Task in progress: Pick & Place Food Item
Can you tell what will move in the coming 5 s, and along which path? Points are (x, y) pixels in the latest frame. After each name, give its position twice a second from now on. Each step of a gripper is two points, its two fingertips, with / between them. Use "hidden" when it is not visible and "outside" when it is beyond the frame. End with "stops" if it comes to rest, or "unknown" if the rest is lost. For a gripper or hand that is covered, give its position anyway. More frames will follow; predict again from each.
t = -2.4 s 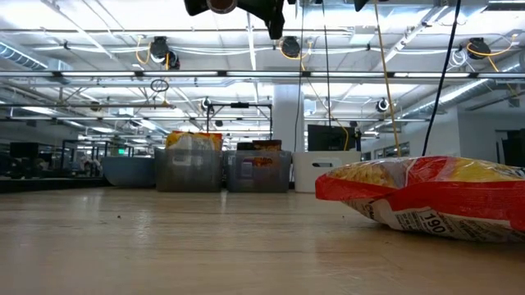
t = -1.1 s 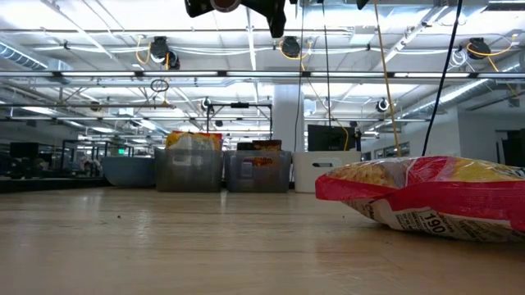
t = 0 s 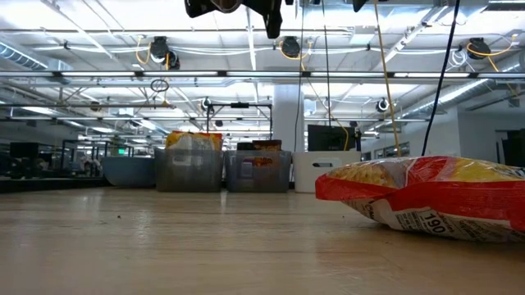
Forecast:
small brown jar: (226, 1) (219, 4) (213, 30) (222, 63) (239, 93) (255, 122) (259, 134) (264, 141) (265, 153) (263, 157) (261, 161)
robot's left gripper: (228, 8)/outside (222, 11)/outside (215, 44)/(217, 27) (234, 84)/(237, 74) (245, 110)/(249, 105) (253, 131)/(257, 128) (259, 143)/(264, 141) (263, 143)/(267, 142) (266, 162)/(270, 162) (266, 175)/(271, 175) (263, 174)/(269, 175)
robot's right gripper: outside/(219, 8) outside/(227, 15) outside/(260, 24) (270, 18)/(276, 45) (310, 34)/(316, 65) (311, 37)/(317, 67) (311, 39)/(317, 68) (311, 39)/(318, 68) (312, 42)/(319, 71) stops

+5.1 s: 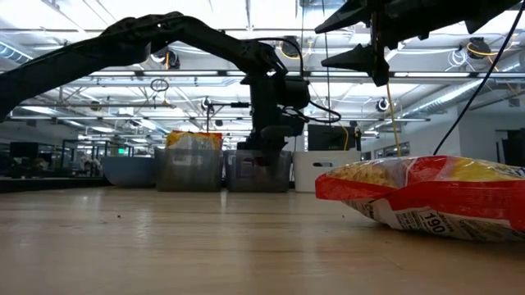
robot's left gripper: (263, 174)/(269, 175) (263, 157)/(269, 157) (266, 75)/(275, 68) outside outside outside outside outside outside outside outside
robot's right gripper: (312, 44)/(319, 73) (312, 44)/(319, 73) (312, 42)/(319, 71) (312, 41)/(318, 70) (314, 9)/(314, 44) outside outside outside outside outside outside

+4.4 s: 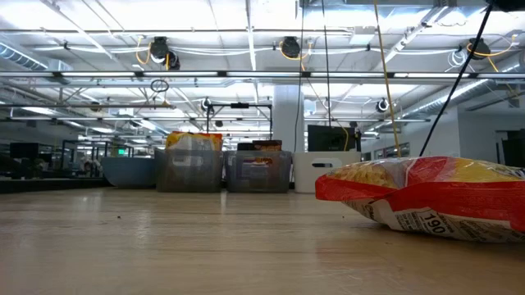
red and yellow ramen packet: (433, 197) (433, 197) (433, 197) (433, 197) (433, 197) (433, 197) (433, 197) (430, 197) (421, 183) (382, 112) (344, 40)
robot's right gripper: outside outside outside outside/(523, 107) outside outside outside outside outside (389, 37)/(389, 37) outside

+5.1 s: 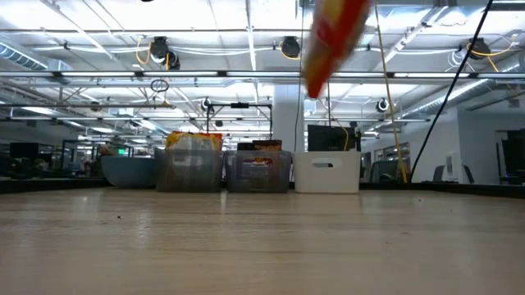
red and yellow ramen packet: (336, 26) (322, 12) (301, 3) (276, 1) hidden hidden hidden hidden hidden (221, 3) (230, 3)
robot's right gripper: outside outside outside outside outside outside outside outside outside outside (304, 8)/(311, 27)

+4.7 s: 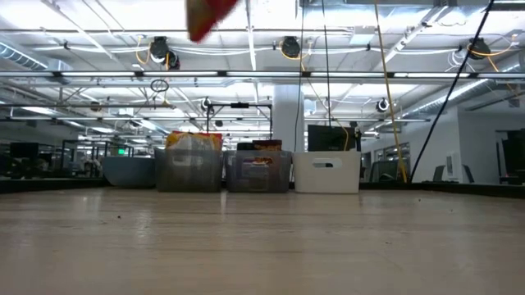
red and yellow ramen packet: (210, 3) (244, 3) (259, 14) (225, 49) (198, 39) (191, 50) (190, 84) (193, 109) (191, 123) (185, 130) (184, 136)
robot's left gripper: outside outside outside (230, 24)/(230, 24) (199, 17)/(199, 17) (179, 25)/(179, 25) (184, 62)/(184, 62) (188, 90)/(188, 90) (186, 96)/(186, 96) (176, 107)/(176, 107) (177, 107)/(177, 107)
robot's right gripper: outside (311, 7)/(315, 28) outside/(335, 11) outside/(333, 2) outside outside outside stops

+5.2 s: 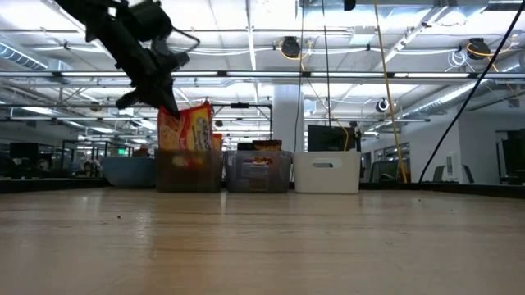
red and yellow ramen packet: (185, 138) (192, 151) stops
robot's left gripper: (180, 115)/(180, 115) (194, 128)/(194, 127) (202, 117)/(203, 116) (186, 130)/(198, 118) (208, 67)/(215, 51) outside outside outside outside outside outside
robot's right gripper: outside outside outside outside outside outside outside outside/(475, 1) outside outside outside

